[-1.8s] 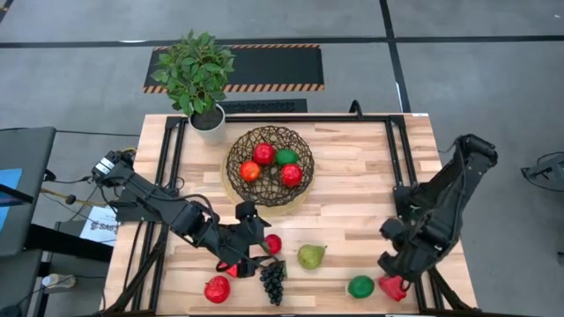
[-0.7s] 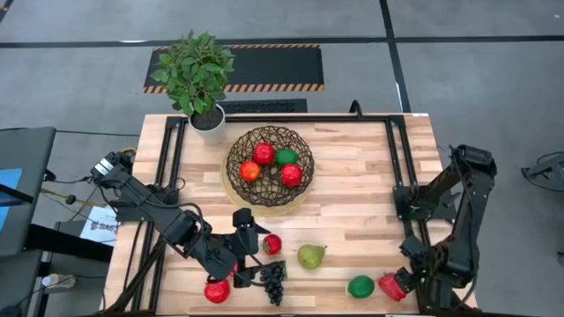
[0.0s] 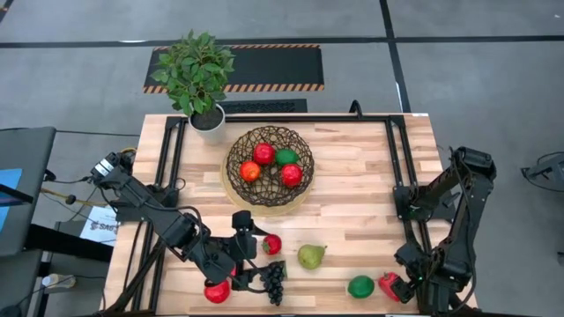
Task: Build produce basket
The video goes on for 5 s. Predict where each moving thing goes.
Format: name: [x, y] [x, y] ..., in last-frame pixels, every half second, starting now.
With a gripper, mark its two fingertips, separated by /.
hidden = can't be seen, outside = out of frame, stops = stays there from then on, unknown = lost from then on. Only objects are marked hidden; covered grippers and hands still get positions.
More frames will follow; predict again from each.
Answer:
red bell pepper: [392, 286] [392, 286] [392, 286] [392, 286] [392, 286] [391, 285] [390, 282] [375, 246] [352, 214] [320, 202] [305, 193]
robot's left gripper: [270, 235]/[270, 265] [270, 235]/[270, 265] [267, 232]/[267, 261] [272, 233]/[272, 261] [277, 237]/[275, 265] [278, 235]/[276, 263] [284, 233]/[281, 262] [269, 213]/[265, 244] [276, 200]/[270, 224] [284, 197]/[275, 220] [291, 187]/[284, 212]
robot's right gripper: [400, 286]/[418, 272] [397, 281]/[416, 268] [391, 279]/[409, 265] [392, 290]/[409, 275] [391, 294]/[407, 278] [388, 304]/[403, 287] [389, 293]/[400, 282] [380, 255]/[391, 244] [343, 217]/[351, 202] [310, 212]/[316, 194] [299, 205]/[303, 187]

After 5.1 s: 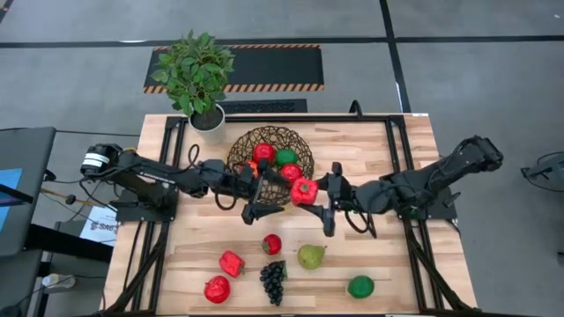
red bell pepper: [303, 191] [294, 192] [290, 192] [289, 189] [289, 189] [290, 186] [280, 173] [267, 161] [260, 158] [262, 160] [265, 167]
robot's left gripper: [291, 183]/[285, 208] [292, 183]/[284, 208] [293, 183]/[287, 208] [293, 181]/[288, 203] [292, 181]/[289, 200] [292, 178]/[289, 197] [291, 176]/[290, 194] [259, 154]/[269, 167] [252, 153]/[262, 164] [255, 157]/[265, 169] [259, 160]/[269, 172]
robot's right gripper: [297, 204]/[301, 186] [286, 205]/[289, 187] [284, 205]/[287, 186] [284, 203]/[287, 185] [284, 200]/[287, 182] [287, 207]/[292, 184] [295, 208]/[300, 187] [319, 215]/[327, 196] stops

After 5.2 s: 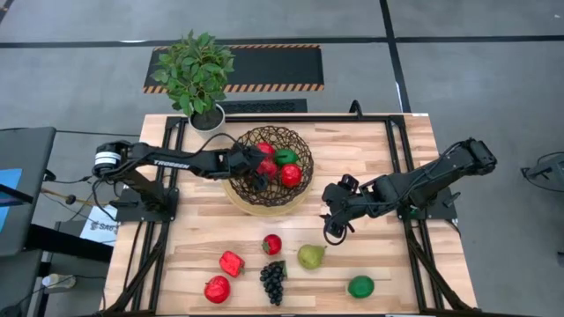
green pear: [311, 256] [311, 256] [311, 256] [311, 256] [311, 256] [298, 257] stops
robot's left gripper: [259, 159]/[269, 173] [258, 157]/[270, 173] [263, 183]/[269, 205] [267, 217]/[271, 243] [264, 222]/[268, 248] [264, 221]/[269, 246] [264, 219]/[270, 244] [262, 226]/[266, 252] [258, 235]/[261, 261] stops
robot's right gripper: [320, 217]/[328, 198] [320, 218]/[328, 198] [342, 252]/[351, 233] [325, 272]/[325, 248] [323, 263]/[317, 241] [316, 264]/[309, 243] [307, 255]/[303, 240] [310, 249]/[307, 234] [297, 259]/[291, 235] [291, 268]/[287, 244] [297, 265]/[294, 242]

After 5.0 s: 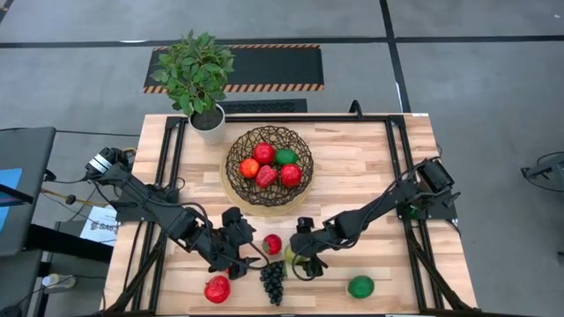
green pear: [297, 254] [297, 251] [297, 249] [298, 235] [296, 228] [296, 229] [297, 229] [297, 229] [295, 230] [295, 229] [295, 213]
robot's left gripper: [255, 232]/[260, 258] [254, 230]/[259, 256] [256, 220]/[263, 245] [262, 213]/[267, 239] [283, 213]/[288, 244] [289, 210]/[294, 242] [295, 212]/[296, 245] [296, 209]/[297, 242] [296, 210]/[297, 241] [296, 210]/[298, 239] [290, 197]/[297, 222]
robot's right gripper: [297, 265]/[294, 242] [298, 260]/[297, 241] [298, 260]/[296, 242] [303, 243]/[299, 220] [301, 240]/[295, 215] [301, 240]/[295, 215] [302, 240]/[295, 215] [301, 239]/[294, 213] [294, 239]/[287, 213] [293, 236]/[287, 211] [291, 230]/[288, 199]

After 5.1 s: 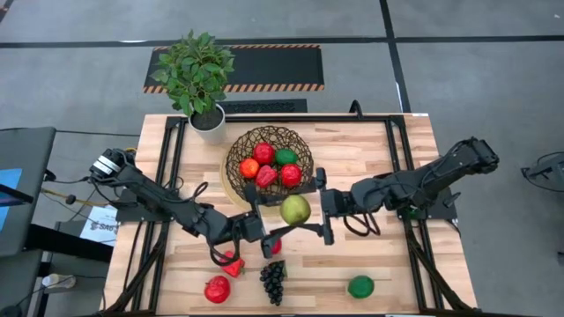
green pear: [295, 210] [294, 207] [293, 205] [287, 195] [282, 198] [277, 208] [256, 248] [266, 233] [267, 171] [266, 164] [268, 171]
robot's left gripper: [289, 195]/[296, 220] [287, 192]/[295, 217] [287, 193]/[294, 217] [280, 185]/[290, 207] [276, 183]/[282, 208] [285, 195]/[275, 221] [248, 252]/[215, 272] [278, 221]/[268, 246] [257, 156]/[269, 176] [262, 150]/[272, 169] [265, 177]/[270, 195]
robot's right gripper: [292, 228]/[289, 198] [292, 223]/[290, 193] [298, 219]/[296, 189] [313, 207]/[315, 179] [325, 211]/[331, 187] [320, 218]/[325, 195] [321, 223]/[325, 199] stops

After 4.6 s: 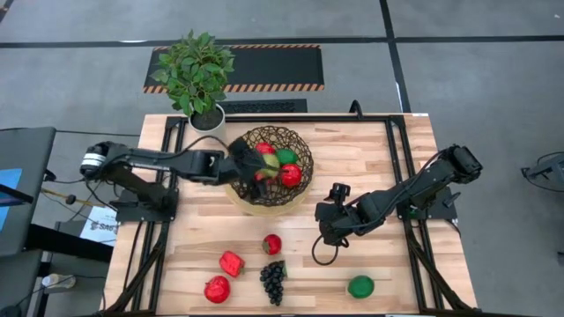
green pear: [267, 165] [269, 173] [270, 181] [271, 188] stops
robot's left gripper: [263, 157]/[271, 176] [266, 178]/[271, 197] [271, 176]/[277, 198] [275, 186]/[278, 210] [276, 215]/[275, 242] [276, 233]/[273, 261] [270, 242]/[268, 272] [266, 247]/[267, 278] stops
robot's right gripper: [320, 224]/[325, 201] [321, 224]/[326, 201] [323, 225]/[328, 202] [331, 237]/[335, 214] [344, 262]/[350, 239] [350, 276]/[355, 251] [346, 279]/[349, 254] [351, 285]/[353, 259] [352, 286]/[354, 261] [355, 289]/[356, 264] [360, 297]/[361, 271]

